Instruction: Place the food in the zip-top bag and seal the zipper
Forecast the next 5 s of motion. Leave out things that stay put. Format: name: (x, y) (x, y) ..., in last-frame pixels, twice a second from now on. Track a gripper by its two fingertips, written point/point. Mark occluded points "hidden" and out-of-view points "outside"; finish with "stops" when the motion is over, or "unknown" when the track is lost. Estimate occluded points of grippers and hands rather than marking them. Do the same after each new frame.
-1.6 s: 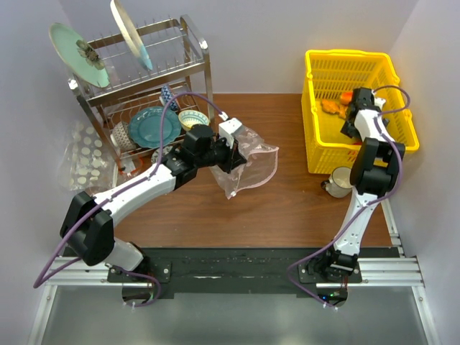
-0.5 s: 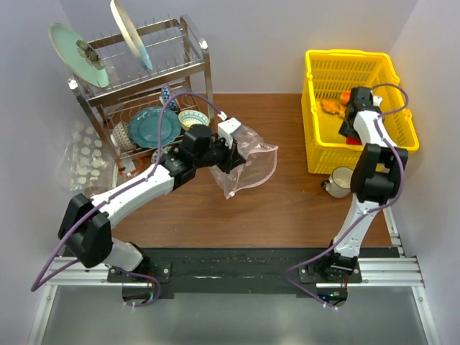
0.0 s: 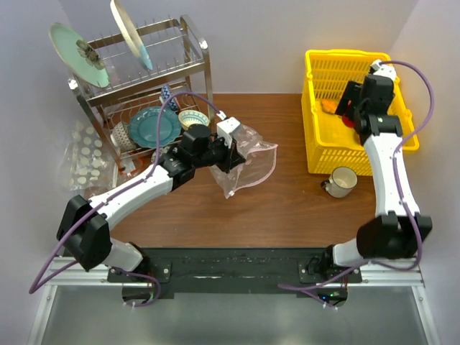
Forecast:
yellow plastic basket: (358, 112) (358, 112) (358, 112) (358, 112) (358, 112) (358, 112) (357, 112) (355, 112) (351, 111) (347, 111) (344, 111)
red apple: (350, 118) (303, 145) (272, 162) (260, 166) (245, 168) (229, 169) (224, 170) stops
orange ginger-shaped food: (333, 108) (333, 108) (333, 108) (333, 108) (333, 108) (333, 108) (332, 108) (331, 107) (328, 107) (324, 107) (320, 107)
brown kiwi: hidden hidden (362, 136) (362, 136) (362, 136) (362, 136) (362, 136) hidden hidden hidden (349, 136)
robot's right gripper: (345, 107)/(369, 114) (288, 127)/(305, 126) (250, 172)/(261, 169) (246, 163)/(260, 163) (248, 160)/(265, 161) (269, 156)/(288, 157) (323, 108)/(345, 114) (323, 93)/(341, 98) (303, 94)/(320, 98) (319, 105)/(341, 112) (325, 122)/(347, 129)

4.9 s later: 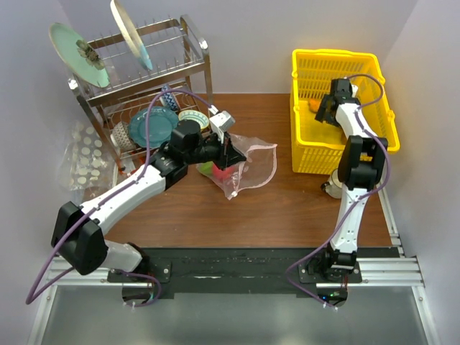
orange ginger-shaped food: (321, 107) (318, 109) (315, 110) (315, 110) (315, 110) (313, 110) (310, 111) (307, 112) stops
round green fruit: hidden hidden hidden hidden (331, 106) hidden hidden hidden (327, 106) (323, 104) (320, 103)
robot's right gripper: (324, 121)/(346, 128) (329, 118)/(350, 124) (333, 115)/(353, 121) (328, 114)/(348, 121) (323, 90)/(342, 100) (311, 102)/(325, 116) (310, 102)/(316, 111) (307, 108)/(308, 109) (319, 90)/(323, 94) (308, 104)/(320, 117) (303, 102)/(312, 114)

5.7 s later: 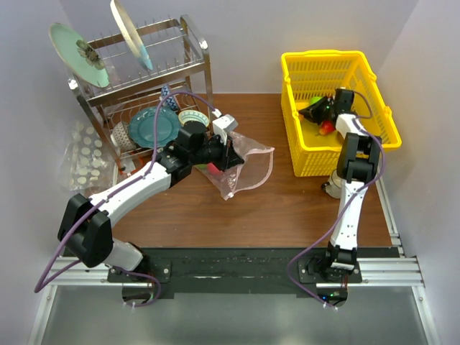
orange ginger-shaped food: (301, 114) (301, 121) (303, 125) (304, 125) (306, 126) (312, 125) (318, 124) (323, 120) (326, 112) (298, 137) (268, 166)
round green fruit: (316, 103) (312, 113) (315, 109) (315, 111) hidden hidden (312, 111) (312, 111) (312, 111) hidden (312, 111)
robot's right gripper: (299, 112)/(299, 114) (306, 106)/(306, 107) (319, 95)/(319, 96) (308, 112)/(325, 124) (291, 121)/(309, 128) (296, 126)/(311, 128) (317, 119)/(321, 120) (326, 110)/(329, 111) (338, 97)/(342, 98) (300, 138)/(302, 138) (271, 182)/(272, 183)

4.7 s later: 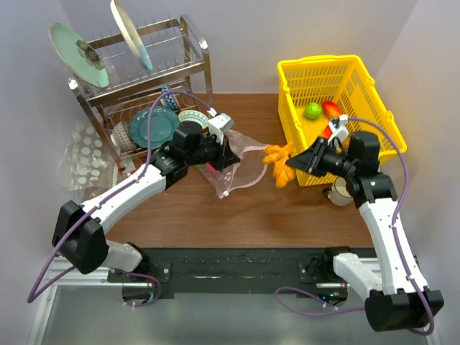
orange ginger-shaped food: (279, 164) (261, 168) (243, 171) (229, 171) stops
red-orange pear: (331, 132) (331, 132) (331, 132) (331, 132) hidden (331, 132) (331, 132) (329, 132) (328, 132) (331, 127) (328, 115)
robot's right gripper: (287, 162)/(289, 163) (262, 184)/(263, 185) (249, 155)/(254, 159) (247, 147)/(259, 153) (296, 105)/(315, 108) (319, 106)/(341, 112) (320, 118)/(340, 127) (324, 118)/(341, 129) (327, 128)/(339, 137) (330, 119)/(342, 128) (334, 97)/(347, 108)

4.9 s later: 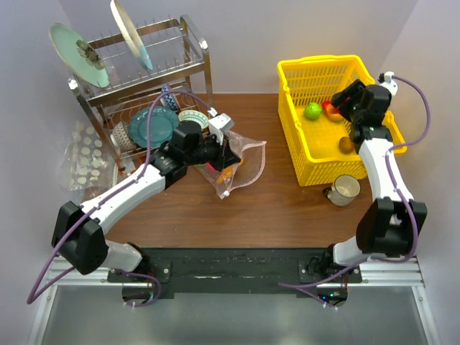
clear zip-top bag: (231, 163) (231, 162) (231, 162) (233, 164) (240, 170) (245, 174) (241, 162) stops
red apple: (216, 164) (216, 164) (218, 164) (221, 168) (231, 183) (237, 192) (233, 182) (231, 180) stops
orange ginger-shaped food: (229, 172) (229, 171) (229, 171) (233, 174) (244, 183) (252, 187) (247, 177) stops
red-orange pear: (335, 112) (300, 127) (270, 157) (251, 168) (246, 164) (231, 176) (233, 171) (236, 174) (237, 171) (238, 168) (239, 165)
elongated green fruit: (203, 162) (203, 162) (203, 163) (207, 169) (217, 188) (226, 204) (226, 197) stops
robot's left gripper: (240, 159)/(240, 159) (239, 158)/(239, 158) (239, 157)/(239, 157) (241, 157)/(241, 157) (249, 149)/(249, 149) (247, 149)/(247, 149) (233, 136)/(233, 136) (229, 147)/(229, 147) (232, 148)/(232, 148) (232, 151)/(232, 151) (233, 152)/(233, 152)
robot's right gripper: (336, 96)/(348, 107) (299, 112)/(310, 118) (263, 151)/(273, 152) (242, 165)/(253, 166) (244, 142)/(263, 146) (264, 140)/(287, 141) (301, 115)/(332, 118) (315, 105)/(341, 111) (301, 110)/(322, 117) (307, 112)/(323, 119) (309, 113)/(322, 118)

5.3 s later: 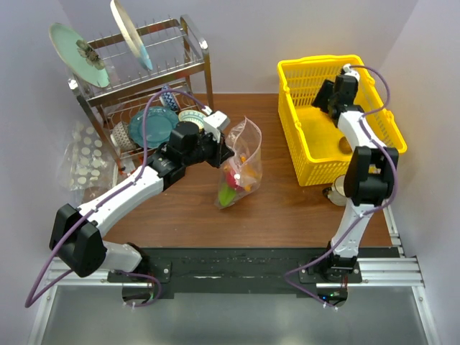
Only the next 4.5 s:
clear zip-top bag: (239, 163) (239, 164) (240, 165) (239, 166) (239, 166) (238, 167) (239, 167) (257, 165) (229, 161) (203, 161)
red apple: (234, 178) (235, 178) (236, 178) (233, 178) (230, 177) (227, 177) (226, 177) hidden hidden (186, 159)
orange ginger-shaped food: (249, 175) (249, 175) (249, 176) (247, 179) (245, 181) (243, 184) (242, 184) (270, 169) (227, 167) (185, 172)
red-orange pear: (239, 165) (239, 165) (240, 165) (239, 169) (238, 172) (237, 176) (237, 177) hidden hidden hidden
round green fruit: hidden (328, 98) (279, 118) (269, 134) (260, 150) (251, 166) (250, 168) (268, 176) (230, 178) (197, 178)
elongated green fruit: (227, 194) (227, 194) (227, 194) (225, 194) (223, 195) (221, 195) (220, 195) (264, 191) (219, 178) (170, 170)
robot's left gripper: (233, 152)/(233, 152) (234, 153)/(234, 153) (235, 154)/(235, 154) (236, 150)/(236, 150) (236, 150)/(236, 150) (236, 150)/(236, 150) (236, 150)/(236, 150) (233, 147)/(233, 147) (203, 128)/(203, 128) (216, 139)/(216, 139)
robot's right gripper: (316, 101)/(330, 107) (318, 102)/(332, 109) (271, 128)/(282, 126) (244, 153)/(253, 147) (245, 157)/(262, 151) (255, 153)/(273, 148) (265, 155)/(267, 154) (283, 142)/(284, 142) (253, 153)/(258, 153) (259, 148)/(274, 146)

